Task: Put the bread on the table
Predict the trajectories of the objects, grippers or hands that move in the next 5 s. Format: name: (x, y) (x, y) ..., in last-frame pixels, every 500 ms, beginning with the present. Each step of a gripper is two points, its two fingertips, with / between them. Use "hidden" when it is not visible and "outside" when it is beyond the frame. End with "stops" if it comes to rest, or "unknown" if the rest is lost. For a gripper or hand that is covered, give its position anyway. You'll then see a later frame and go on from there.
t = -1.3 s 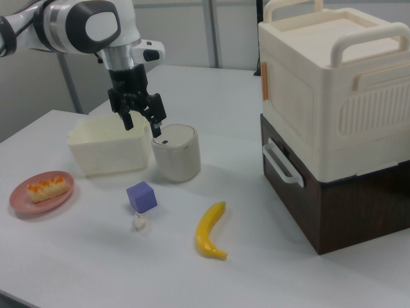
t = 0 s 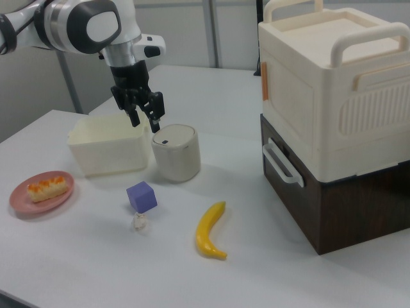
bread with orange topping: (47, 189) (47, 189) (47, 189) (47, 189) (47, 189) (48, 190) (66, 193) (89, 198) (110, 201) stops
robot gripper: (136, 125)/(156, 131) (139, 125)/(154, 129) (101, 122)/(124, 128) (69, 143)/(88, 151) (37, 164)/(52, 174) (43, 179)/(54, 189) (62, 185)/(74, 192) (84, 189)/(99, 193) (105, 189)/(122, 191) (117, 167)/(138, 172) (130, 145)/(155, 152)

